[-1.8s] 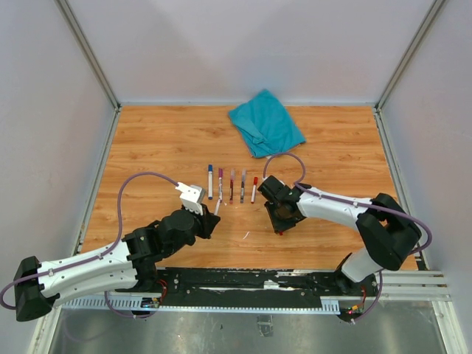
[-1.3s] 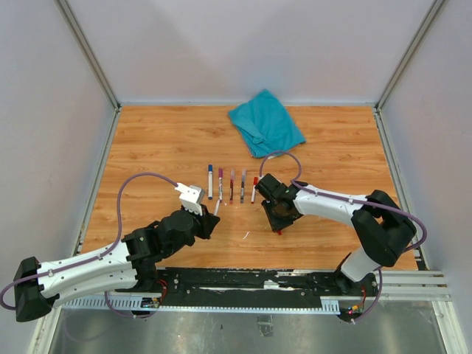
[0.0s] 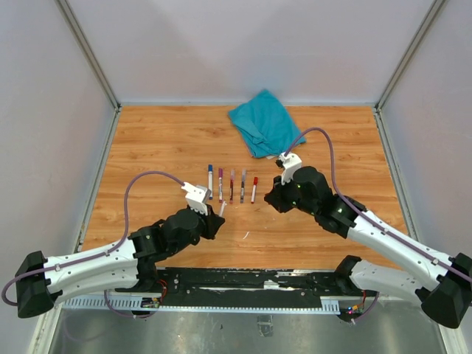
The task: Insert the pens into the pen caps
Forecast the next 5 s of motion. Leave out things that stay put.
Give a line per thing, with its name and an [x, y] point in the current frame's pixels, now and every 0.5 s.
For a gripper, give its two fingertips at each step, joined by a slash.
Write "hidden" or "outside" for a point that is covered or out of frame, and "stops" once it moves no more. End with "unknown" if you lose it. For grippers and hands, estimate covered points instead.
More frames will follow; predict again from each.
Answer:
white pen body: [222, 210] [240, 211] [244, 207] stops
red pen cap: hidden [253, 195] [250, 186] [250, 184] [249, 186] [249, 190] [248, 191] [248, 193] stops
robot's left gripper: [222, 218]/[223, 218] [240, 218]/[241, 219] [247, 214]/[248, 215] stops
robot's right gripper: [267, 197]/[268, 196] [254, 193]/[255, 192] [251, 184]/[251, 183] [250, 181]/[251, 180] [249, 184]/[250, 184] [249, 187]/[249, 187] [248, 188]/[249, 188] [247, 191]/[247, 190] [245, 197]/[247, 195] [253, 200]/[262, 194] [248, 186]/[260, 181]

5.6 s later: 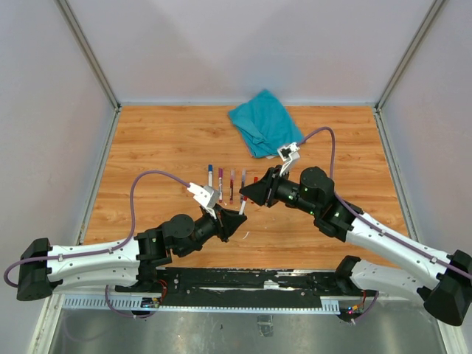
white pen body: [243, 206] [242, 209] [241, 213] [241, 216] [242, 213] [239, 201] [235, 198] [240, 199] [241, 200] [249, 200] [268, 195]
red pen cap: [246, 195] [245, 198] [244, 202] [245, 206] [245, 203] [241, 189] [236, 185] [241, 188] [243, 189] [250, 186] [269, 180]
robot's left gripper: [245, 215]/[246, 215] [244, 216]/[245, 217] [242, 221]/[243, 222] [242, 222]/[243, 223] [244, 224]/[245, 225] [243, 208]/[244, 209] [240, 206]/[241, 207] [244, 209]/[245, 210] [246, 210]/[247, 211] [242, 206]/[249, 213] [230, 197]/[249, 203]
robot's right gripper: [240, 190]/[244, 188] [239, 193]/[241, 192] [240, 200]/[241, 199] [238, 202]/[240, 201] [240, 204]/[242, 203] [249, 205]/[260, 196] [252, 204]/[258, 197] [239, 202]/[244, 197] [236, 202]/[238, 200] [243, 201]/[244, 200] [267, 192]/[268, 192]

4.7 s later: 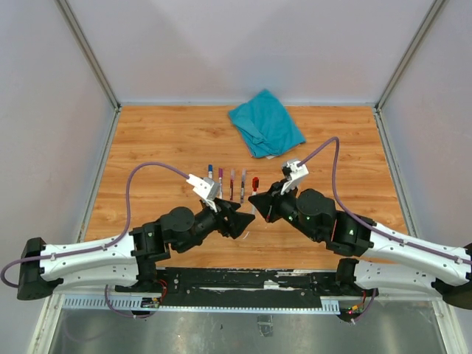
white pen body: [254, 201] [278, 192] [273, 196] [267, 200] [263, 193] stops
red pen cap: [255, 184] [279, 177] hidden hidden hidden hidden hidden hidden hidden [264, 181] [264, 181]
robot's left gripper: [240, 205]/[254, 214] [220, 194]/[241, 198] [204, 188]/[228, 191] [182, 187]/[208, 191] [178, 187]/[205, 192] [178, 187]/[204, 192] [177, 187]/[204, 191] [177, 187]/[204, 192] [174, 185]/[201, 188] [154, 181]/[181, 178] [140, 182]/[167, 180]
robot's right gripper: [251, 196]/[252, 196] [276, 189]/[277, 189] [275, 202]/[276, 203] [267, 197]/[268, 197] [264, 191]/[266, 191] [265, 192]/[267, 193] [263, 192]/[268, 192] [264, 188]/[273, 189] [268, 184]/[294, 179] [303, 185]/[332, 176] [322, 195]/[352, 189]

